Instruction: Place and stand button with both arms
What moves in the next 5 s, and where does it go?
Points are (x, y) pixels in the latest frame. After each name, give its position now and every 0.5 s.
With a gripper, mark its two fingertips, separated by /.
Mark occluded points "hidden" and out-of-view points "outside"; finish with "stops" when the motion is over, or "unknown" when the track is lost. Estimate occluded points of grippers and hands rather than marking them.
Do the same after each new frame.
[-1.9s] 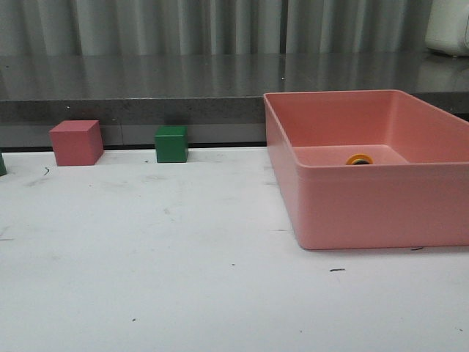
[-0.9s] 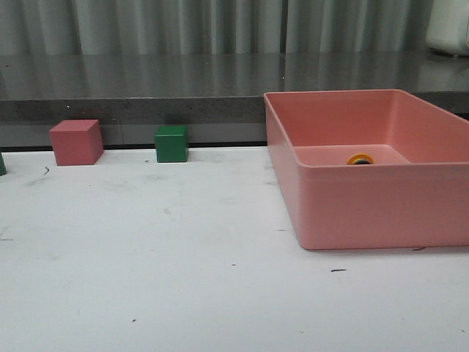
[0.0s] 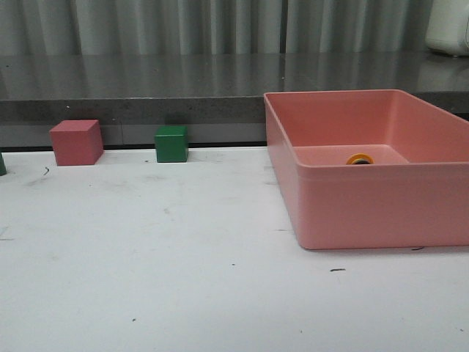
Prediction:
push button with yellow cap: (365, 177) (365, 177) (365, 177) (365, 177) (365, 177) (366, 172) (375, 144) (335, 103) (237, 148) (139, 193) (123, 223)
robot's right gripper: outside outside outside (379, 112)/(429, 112) (343, 166)/(389, 168) (344, 185)/(384, 187) (354, 171)/(382, 173) (305, 91)/(335, 93) (136, 139)/(175, 140) (97, 202)/(134, 206) (103, 235)/(138, 238)

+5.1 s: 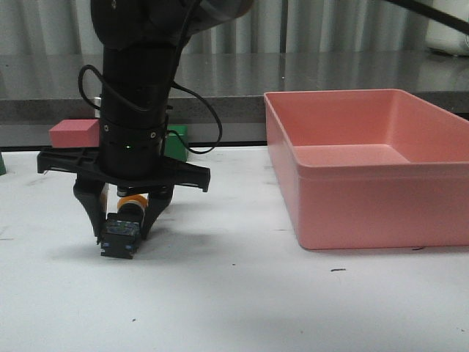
robot's left gripper: outside outside outside outside outside outside outside outside outside/(11, 42) (61, 148)/(120, 148) (92, 193)/(147, 193)
robot's right gripper: (102, 235)/(140, 238) (114, 178)/(161, 178) (156, 19)/(207, 18) outside outside outside stops

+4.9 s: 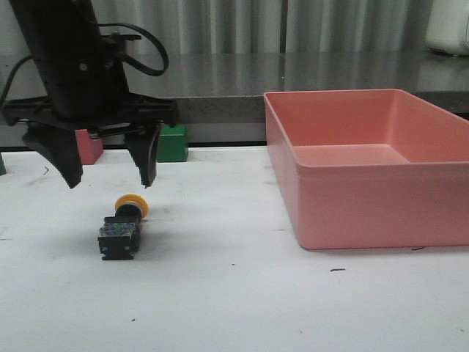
push button with yellow cap: (123, 228) (119, 226) (115, 225) (110, 222) (49, 127) (12, 118) (2, 115) (8, 137) (17, 168) (18, 186) (18, 199)
robot's left gripper: (85, 186)/(141, 187) (100, 225)/(153, 224) (110, 232)/(150, 230) (109, 223)/(134, 224) (55, 116)/(79, 118) (11, 106)/(35, 110) outside/(11, 119) (15, 128)/(35, 127) (38, 169)/(56, 170) (26, 195)/(46, 195) (33, 187)/(51, 187)

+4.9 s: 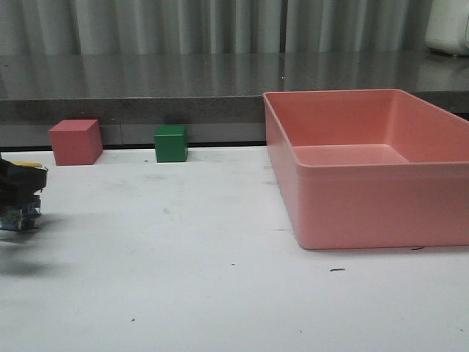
push button with yellow cap: (18, 198) (17, 201) (15, 205) (10, 215) stops
robot's left gripper: (31, 193)/(50, 193) (33, 187)/(52, 187) (29, 198)/(48, 198) (15, 229)/(42, 229) outside/(25, 236) outside outside outside stops

